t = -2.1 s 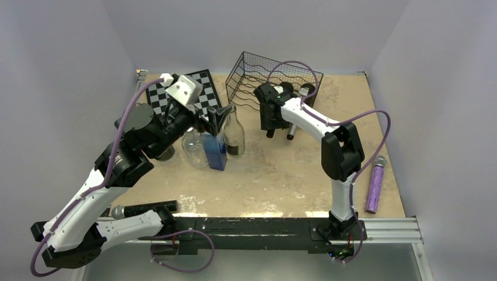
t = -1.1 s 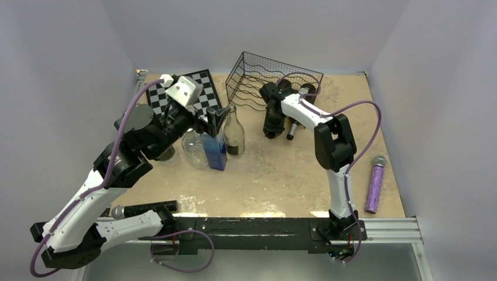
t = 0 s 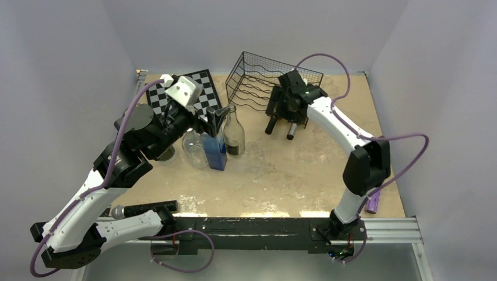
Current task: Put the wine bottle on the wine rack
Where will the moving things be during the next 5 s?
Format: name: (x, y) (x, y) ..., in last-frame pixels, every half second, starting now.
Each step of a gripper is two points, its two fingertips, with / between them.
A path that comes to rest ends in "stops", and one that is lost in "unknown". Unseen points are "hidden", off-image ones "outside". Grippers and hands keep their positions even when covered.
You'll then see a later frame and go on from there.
black wire wine rack: (273, 88) (273, 88) (273, 88) (277, 94) (287, 99) (298, 101) stops
dark wine bottle with black neck: (280, 105) (280, 105) (280, 105) (285, 110) (295, 116) (305, 118) stops
dark wine bottle with silver neck: (300, 109) (300, 109) (300, 109) (305, 113) (316, 119) (326, 122) stops
robot's left gripper: (204, 88)/(229, 107) (205, 87)/(230, 106) (202, 86)/(228, 105) (201, 86)/(228, 104) (201, 85)/(228, 104) (201, 87)/(227, 106) (187, 91)/(215, 106) (145, 80)/(180, 90) (154, 80)/(188, 90) stops
robot's right gripper: (269, 115)/(288, 121) (303, 108)/(315, 112) (312, 110)/(317, 111) (320, 112)/(320, 112) (337, 120)/(337, 120) (338, 107)/(357, 117) (256, 106)/(275, 97) (214, 139)/(225, 118) (208, 141)/(217, 119) (207, 145)/(214, 126) (207, 144)/(213, 130)

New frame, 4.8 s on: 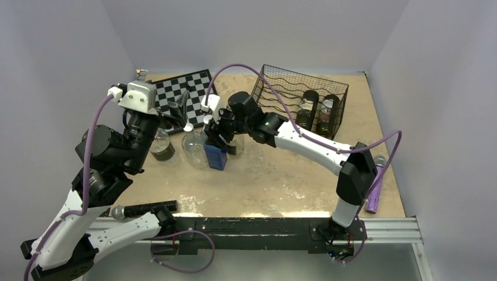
blue square bottle: (214, 146) (224, 151) (254, 151) (287, 149) (296, 141) (291, 124) (289, 122) (288, 125) (294, 113) (298, 117) (293, 124)
robot's left gripper: (154, 80)/(188, 90) (154, 80)/(188, 90) (183, 84)/(212, 101) (259, 115)/(261, 148) (282, 131)/(274, 157) (284, 138)/(277, 161) (284, 139)/(279, 157) (282, 139)/(277, 158) (280, 119)/(281, 139) (275, 107)/(277, 127) (277, 99)/(276, 119)
robot's right gripper: (207, 142)/(213, 128) (211, 152)/(217, 137) (252, 152)/(257, 133) (288, 147)/(296, 130) (302, 141)/(311, 121) (292, 124)/(300, 104) (288, 117)/(297, 98) (288, 123)/(297, 103) (307, 114)/(331, 91) (338, 109)/(364, 88) (300, 123)/(324, 110)

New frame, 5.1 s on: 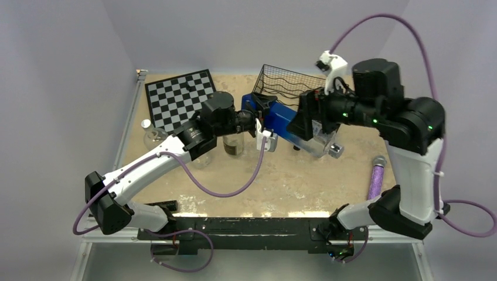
blue square bottle: (290, 126) (289, 132) (289, 129) (289, 128) (288, 129) (288, 129) (292, 124) (304, 127) (292, 140) (282, 139) (275, 133)
robot's left gripper: (277, 98)/(276, 117) (280, 105)/(275, 121) (281, 102)/(279, 117) (282, 99)/(279, 113) (280, 100)/(278, 115) (279, 102)/(276, 117) (279, 88)/(279, 111) (274, 82)/(279, 106) (235, 73)/(257, 100) (200, 91)/(227, 119) (195, 100)/(220, 127)
robot's right gripper: (287, 128)/(310, 116) (286, 142)/(308, 132) (295, 149)/(319, 138) (295, 153)/(314, 144) (294, 150)/(312, 142) (294, 149)/(309, 141) (297, 142)/(314, 136) (306, 145)/(324, 142) (292, 152)/(308, 150) (280, 154)/(296, 152) (271, 150)/(286, 149)

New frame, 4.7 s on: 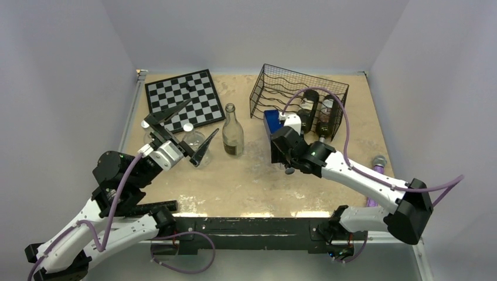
blue square bottle: (277, 138) (275, 129) (284, 125) (285, 117) (284, 112) (283, 111) (283, 113) stops
robot's left gripper: (193, 99)/(219, 127) (198, 102)/(222, 127) (204, 101)/(227, 126) (208, 101)/(230, 126) (209, 101)/(230, 126) (206, 100)/(227, 125) (206, 102)/(226, 128) (209, 107)/(227, 134) (209, 110)/(226, 138) stops
robot's right gripper: (275, 153)/(291, 151) (269, 146)/(284, 145) (277, 139)/(291, 141) (278, 129)/(292, 131) (275, 123)/(289, 125) (272, 125)/(286, 128) (272, 129)/(286, 132) (272, 132)/(286, 135) stops

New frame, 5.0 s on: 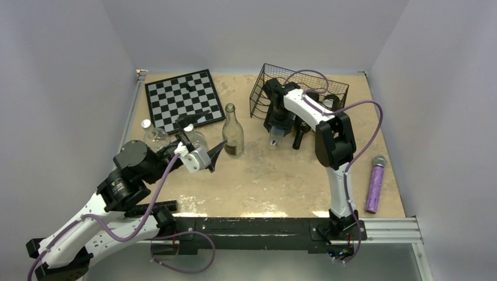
robot's left gripper: (211, 111)/(228, 140) (213, 112)/(228, 141) (214, 113)/(229, 142) (213, 112)/(229, 141) (213, 112)/(229, 141) (213, 112)/(229, 141) (213, 112)/(229, 141) (211, 111)/(227, 140) (202, 98)/(226, 122) (215, 103)/(236, 117) (230, 106)/(247, 116)
robot's right gripper: (271, 132)/(284, 136) (269, 136)/(288, 140) (270, 140)/(284, 142) (269, 139)/(283, 141) (269, 138)/(283, 141) (270, 138)/(284, 140) (269, 132)/(290, 135) (269, 107)/(292, 108) (239, 105)/(259, 97) (261, 111)/(283, 108) (273, 121)/(295, 118)

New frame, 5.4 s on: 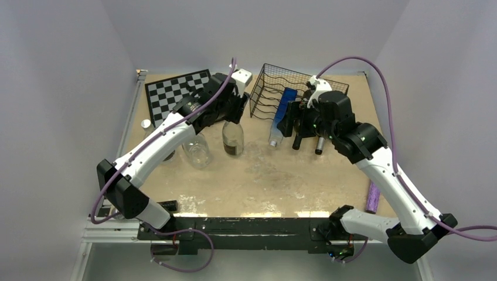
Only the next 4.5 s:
clear glass wine bottle: (233, 134) (233, 134) (233, 136) (233, 136) (234, 137) (235, 137) (232, 137) (241, 128) (251, 118) (256, 113)
robot's left gripper: (232, 109)/(242, 114) (230, 115)/(237, 119) (232, 119)/(240, 124) (233, 110)/(241, 116) (229, 111)/(237, 118) (233, 114)/(240, 121) (229, 114)/(237, 121) (231, 115)/(238, 123) (214, 101)/(233, 127) (199, 92)/(222, 116)
robot's right gripper: (278, 126)/(301, 123) (274, 130)/(295, 128) (266, 138)/(285, 128) (249, 151)/(263, 135) (236, 152)/(248, 131) (225, 155)/(235, 134) (222, 156)/(231, 136) (231, 150)/(244, 129) (254, 123)/(271, 103) (260, 119)/(273, 99)

